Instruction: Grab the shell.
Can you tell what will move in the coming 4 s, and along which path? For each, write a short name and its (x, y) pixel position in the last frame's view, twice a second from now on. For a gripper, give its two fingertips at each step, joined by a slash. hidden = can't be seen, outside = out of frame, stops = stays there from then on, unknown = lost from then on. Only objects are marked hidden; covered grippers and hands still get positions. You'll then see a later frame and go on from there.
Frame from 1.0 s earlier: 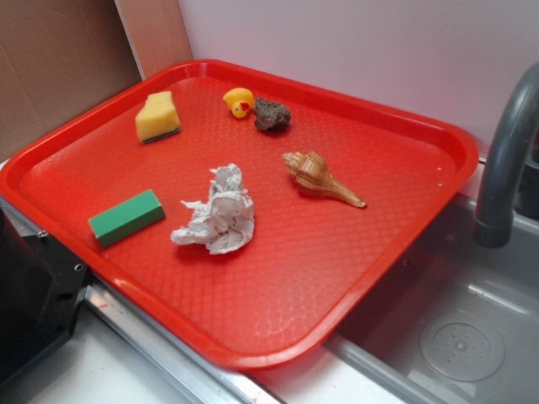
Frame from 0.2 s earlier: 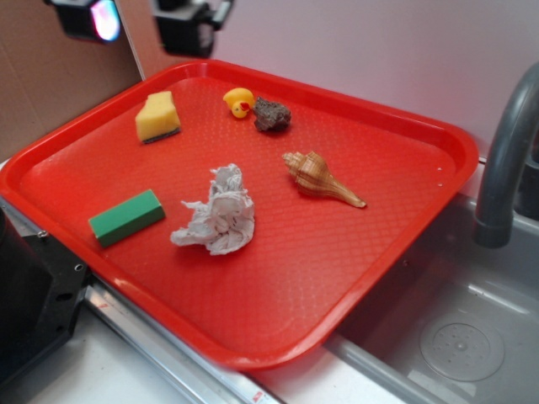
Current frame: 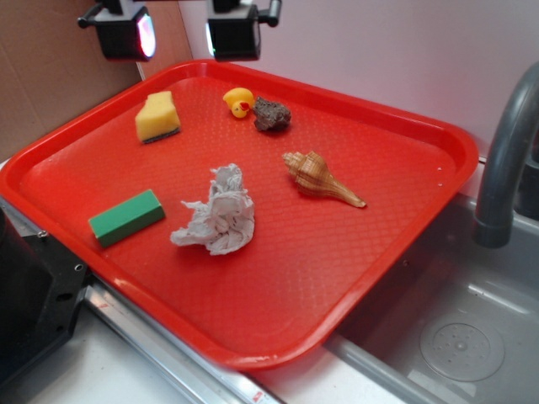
brown spiral seashell: (318, 178) (318, 178) (318, 178) (318, 178) (318, 178) (317, 175) (316, 172) (292, 151) (178, 56)
robot's right gripper: (151, 65)/(233, 65) (155, 71)/(241, 67) (208, 88)/(287, 75) (237, 144)/(309, 125) (271, 163)/(339, 145) (293, 190)/(359, 178) (318, 192)/(368, 182) (274, 138)/(328, 141) (164, 35)/(213, 49)

